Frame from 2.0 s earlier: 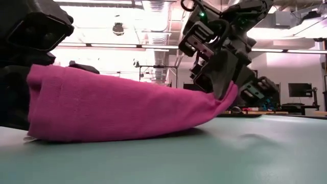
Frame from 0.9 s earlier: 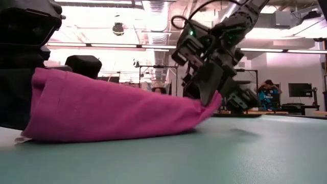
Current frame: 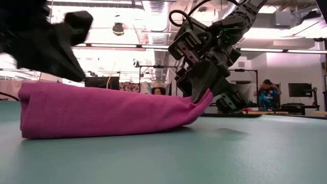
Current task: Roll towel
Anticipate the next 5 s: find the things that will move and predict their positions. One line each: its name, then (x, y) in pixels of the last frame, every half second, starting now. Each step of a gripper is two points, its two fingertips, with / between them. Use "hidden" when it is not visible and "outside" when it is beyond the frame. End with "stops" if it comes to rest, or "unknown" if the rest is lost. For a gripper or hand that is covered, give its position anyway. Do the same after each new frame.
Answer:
pink towel: (109, 111) (108, 112) (120, 112) (116, 113) (113, 115) (109, 118) (99, 118) (92, 118) (92, 118) (90, 118) (88, 118)
left gripper: (81, 81)/(84, 78) (88, 107)/(96, 105) (100, 119)/(107, 116) (102, 121)/(109, 118) (98, 115)/(105, 112) (94, 102)/(103, 101) (105, 93)/(110, 92) (111, 111)/(120, 108) (116, 114)/(125, 111) stops
right gripper: (194, 104)/(200, 103) (192, 99)/(199, 98) (193, 104)/(199, 103) (184, 109)/(190, 108) (182, 115)/(187, 113) (182, 120)/(188, 118) (179, 118)/(184, 116) (179, 119)/(185, 117) (180, 119)/(185, 117) (186, 122)/(190, 119) (191, 125)/(195, 121)

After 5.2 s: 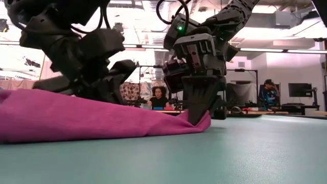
pink towel: (87, 119) (86, 119) (85, 119) (84, 119) (84, 119) (84, 119) (77, 120) (68, 119) (60, 118) (56, 119) (57, 120)
left gripper: (117, 115)/(126, 112) (115, 116)/(125, 113) (114, 117)/(124, 114) (113, 118)/(124, 115) (110, 120)/(121, 117) (110, 120)/(120, 117) (94, 122)/(106, 120) (79, 119)/(92, 117) (63, 117)/(77, 114) (51, 119)/(65, 116) (48, 121)/(62, 119)
right gripper: (194, 126)/(197, 122) (179, 119)/(183, 117) (164, 113)/(169, 112) (153, 108)/(158, 107) (145, 78)/(149, 81) (125, 91)/(129, 92) (118, 105)/(122, 106) (112, 96)/(113, 95) (106, 88)/(104, 84) (101, 81)/(98, 76) (99, 81)/(96, 75)

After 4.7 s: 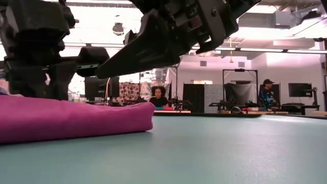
pink towel: (56, 120) (57, 120) (58, 120) (61, 121) (65, 123) (69, 124) (69, 125) (69, 127) (73, 127) (77, 127) (82, 128)
left gripper: (47, 121)/(60, 118) (49, 122)/(62, 119) (46, 117)/(59, 115) (53, 112)/(65, 110) (62, 106)/(72, 103) (71, 100)/(80, 97) (64, 79)/(72, 77) (58, 59)/(63, 57) outside outside outside
right gripper: (99, 79)/(96, 73) (100, 82)/(96, 77) (109, 86)/(100, 81) (111, 97)/(103, 89) (110, 110)/(106, 98) (110, 122)/(109, 106) (112, 125)/(111, 112) (115, 128)/(112, 118) (110, 103)/(107, 95) (105, 78)/(102, 71) (100, 54)/(96, 48)

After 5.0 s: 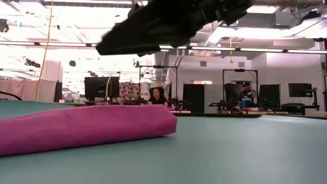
pink towel: (82, 128) (73, 127) (66, 127) (60, 129) (51, 131) (59, 126) (80, 128) (85, 117) (76, 106) (73, 107) (77, 109)
left gripper: outside outside outside outside outside outside (18, 101)/(23, 95) (21, 111)/(26, 105) (27, 117)/(32, 111) (31, 114)/(36, 109) (26, 108)/(31, 103)
right gripper: (100, 54)/(96, 48) (107, 96)/(94, 84) (113, 120)/(97, 105) (119, 132)/(103, 115) (117, 134)/(112, 121) (121, 132)/(121, 121) (167, 130)/(166, 119) (187, 113)/(185, 105) (172, 102)/(172, 96) (161, 108)/(165, 104) (160, 113)/(165, 110)

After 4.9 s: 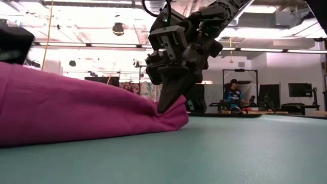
pink towel: (77, 108) (80, 113) (84, 117) (84, 118) (86, 119) (88, 119) (91, 120) (95, 122) (99, 123) (110, 122) (121, 121)
left gripper: (23, 110)/(28, 105) (36, 101)/(41, 96) (49, 93)/(53, 88) (43, 104)/(48, 99) (40, 111)/(45, 107) (40, 112)/(45, 109) (46, 112)/(52, 109) (54, 112)/(61, 110) (62, 112)/(70, 110) (68, 88)/(74, 85) (73, 64)/(79, 60)
right gripper: (160, 112)/(165, 109) (162, 117)/(167, 112) (163, 121)/(169, 116) (159, 114)/(164, 111) (163, 81)/(167, 78) (139, 91)/(143, 92) (141, 104)/(144, 104) (151, 114)/(153, 112) (161, 125)/(162, 120) (159, 107)/(159, 102) (156, 89)/(155, 84)

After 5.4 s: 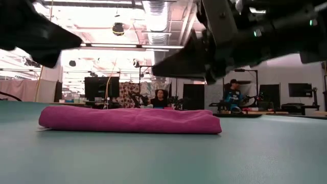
pink towel: (129, 120) (130, 121) (132, 122) (136, 121) (139, 121) stops
left gripper: (78, 45)/(82, 40) (87, 83)/(91, 78) (95, 112)/(100, 108) (100, 106)/(105, 102) (110, 89)/(114, 85) outside (66, 8)/(70, 5) (65, 25)/(69, 21) (64, 38)/(68, 34) (61, 40)/(65, 36) (58, 41)/(62, 37)
right gripper: (154, 75)/(152, 69) (162, 98)/(160, 93) (168, 118)/(166, 113) (170, 118)/(169, 112) (170, 103)/(168, 99) outside outside outside (274, 31)/(272, 27) (274, 35)/(272, 31) (274, 37)/(271, 33)

